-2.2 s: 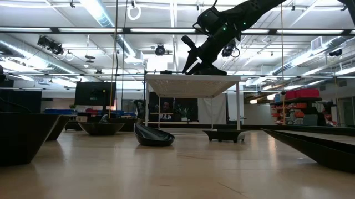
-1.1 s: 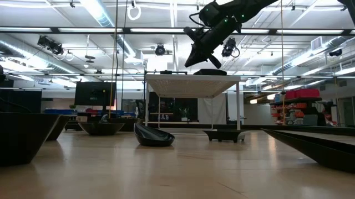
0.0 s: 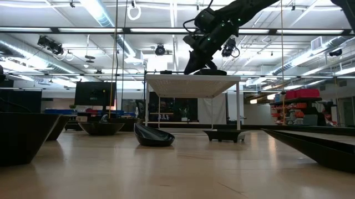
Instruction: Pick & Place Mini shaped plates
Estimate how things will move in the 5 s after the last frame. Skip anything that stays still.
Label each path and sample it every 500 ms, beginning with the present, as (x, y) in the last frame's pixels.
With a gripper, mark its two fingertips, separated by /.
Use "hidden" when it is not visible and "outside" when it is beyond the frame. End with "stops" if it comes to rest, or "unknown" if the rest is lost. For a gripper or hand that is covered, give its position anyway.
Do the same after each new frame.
robot's right gripper: (184, 74)/(184, 74) (184, 76)/(184, 76) (184, 79)/(184, 79) (183, 79)/(183, 79) (184, 79)/(184, 79) (183, 79)/(183, 79) (183, 74)/(183, 74) (184, 76)/(183, 74) (184, 77)/(181, 72) (185, 77)/(180, 72) (184, 81)/(180, 77)

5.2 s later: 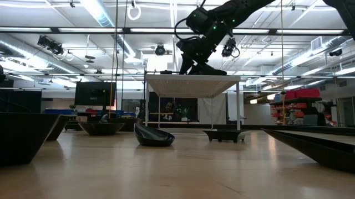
robot's right gripper: (184, 81)/(179, 77) (182, 80)/(180, 78) (181, 80)/(181, 80) (182, 80)/(180, 78) (182, 73)/(181, 70) (179, 65)/(181, 65) (174, 62)/(177, 65) (174, 62)/(177, 66) (174, 51)/(182, 59) (172, 47)/(179, 56) (175, 44)/(183, 54)

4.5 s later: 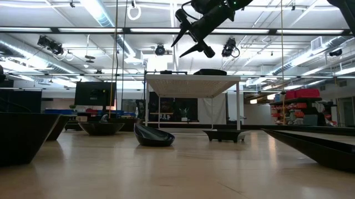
robot's right gripper: (172, 47)/(179, 56) (175, 44)/(183, 54) (178, 41)/(186, 50) (179, 43)/(186, 52) (180, 44)/(185, 51) (184, 51)/(182, 50) (184, 72)/(177, 66) (184, 84)/(177, 78) stops

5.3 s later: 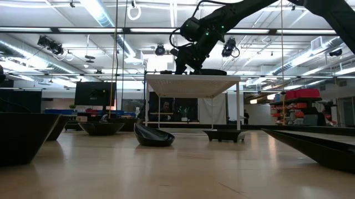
robot's right gripper: (181, 88)/(174, 82) (183, 88)/(175, 82) (182, 86)/(177, 82) (181, 86)/(178, 83) (180, 85)/(179, 84) (180, 82)/(180, 82) (178, 79)/(178, 79) (178, 80)/(178, 80) (179, 83)/(179, 83) (179, 84)/(178, 83) (182, 80)/(180, 78)

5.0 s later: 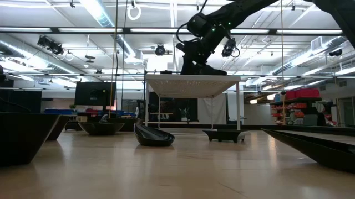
robot's right gripper: (183, 80)/(180, 78) (194, 64)/(194, 62) (210, 70)/(209, 68) (217, 82)/(214, 81) (215, 85)/(212, 83) (214, 87)/(212, 84) (213, 86)/(212, 84) (212, 85)/(212, 85) (212, 85)/(212, 85) (208, 83)/(208, 83) (204, 81)/(204, 81)

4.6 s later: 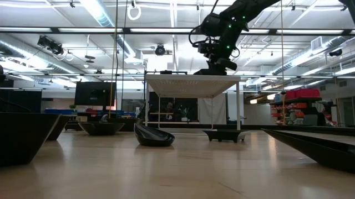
robot's right gripper: (207, 83)/(207, 83) (203, 81)/(203, 81) (203, 81)/(202, 80) (205, 67)/(204, 66) (203, 47)/(201, 47) (203, 39)/(200, 40) (212, 28)/(208, 32) (226, 6)/(219, 13) outside outside (283, 18)/(275, 35)

